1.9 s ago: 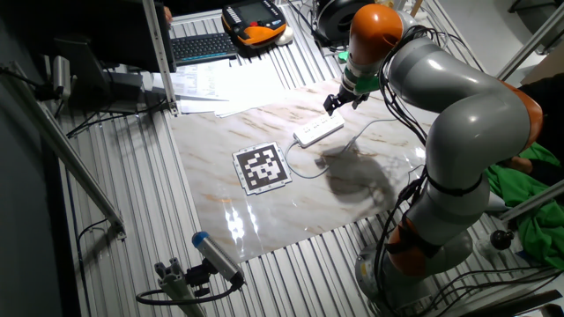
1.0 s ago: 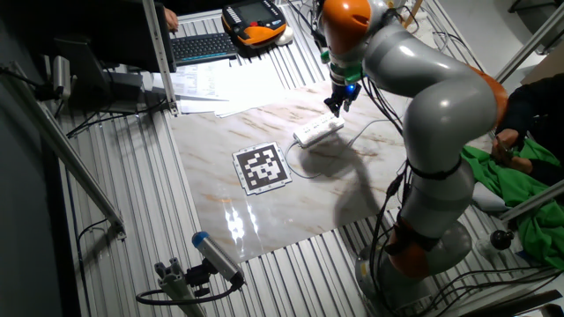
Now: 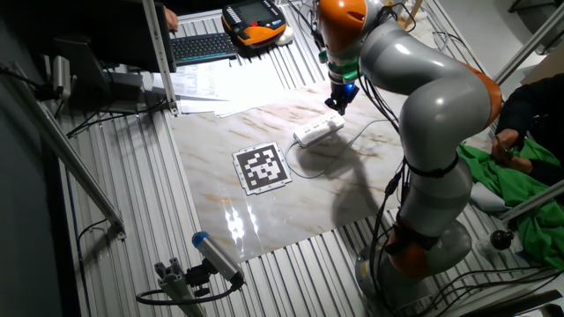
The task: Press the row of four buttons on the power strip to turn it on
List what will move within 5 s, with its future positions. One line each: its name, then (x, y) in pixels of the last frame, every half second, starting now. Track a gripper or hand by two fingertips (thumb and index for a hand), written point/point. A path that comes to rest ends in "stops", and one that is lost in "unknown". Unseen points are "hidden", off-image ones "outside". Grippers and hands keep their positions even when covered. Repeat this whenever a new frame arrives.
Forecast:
gripper: (341, 113)/(341, 113) (340, 113)/(340, 113) (340, 113)/(340, 113) (340, 113)/(340, 113) (336, 113)/(340, 113) (326, 116)/(336, 118) (321, 123)/(333, 126) (321, 124)/(333, 126) (321, 123)/(333, 126) (318, 123)/(336, 126) (316, 123)/(334, 126)

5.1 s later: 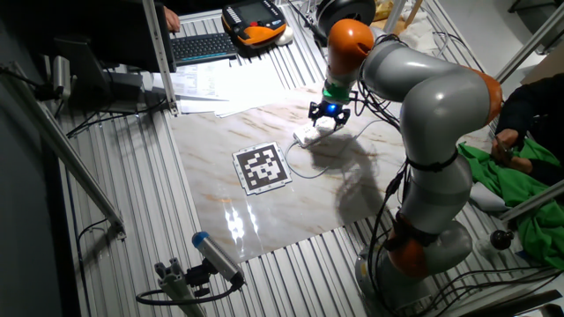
gripper: (314, 124)/(331, 128) (308, 127)/(328, 133) (308, 128)/(329, 135) (310, 130)/(331, 138) (310, 134)/(331, 142) (310, 135)/(331, 143) (311, 136)/(331, 144) (310, 136)/(330, 145) (311, 137)/(331, 145) (314, 132)/(334, 142) (318, 128)/(335, 141)

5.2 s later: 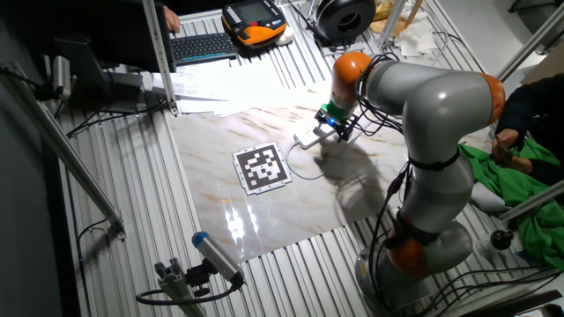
gripper: (319, 126)/(337, 140) (320, 129)/(337, 142) (319, 131)/(336, 144) (319, 132)/(336, 146) (323, 126)/(340, 140) (327, 122)/(344, 136) (329, 124)/(346, 138) (329, 125)/(345, 139) (327, 127)/(343, 141) (328, 128)/(344, 141) (335, 119)/(352, 132)

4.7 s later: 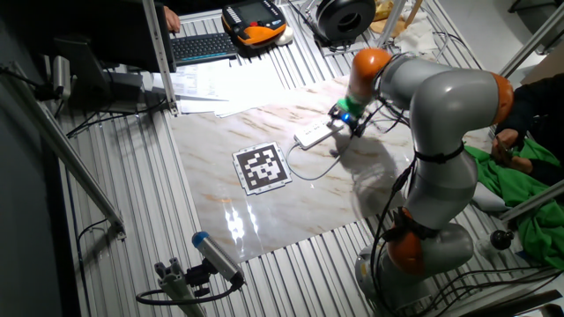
human hand on the left: (179, 23)/(177, 31) (179, 23)/(177, 31) (179, 23)/(177, 31) (179, 23)/(177, 31) (179, 23)/(177, 31) (179, 23)/(177, 31) (179, 23)/(177, 31) (184, 21)/(181, 29) (205, 26)/(203, 36) (203, 31)/(198, 43) (201, 34)/(195, 48)
gripper: (331, 123)/(348, 136) (336, 118)/(353, 131) (336, 120)/(353, 134) (335, 123)/(352, 136) (334, 124)/(351, 137) (334, 119)/(348, 128) (325, 110)/(339, 118) (320, 110)/(325, 112) (318, 114)/(318, 114) (315, 122)/(315, 122) (315, 123)/(315, 123)

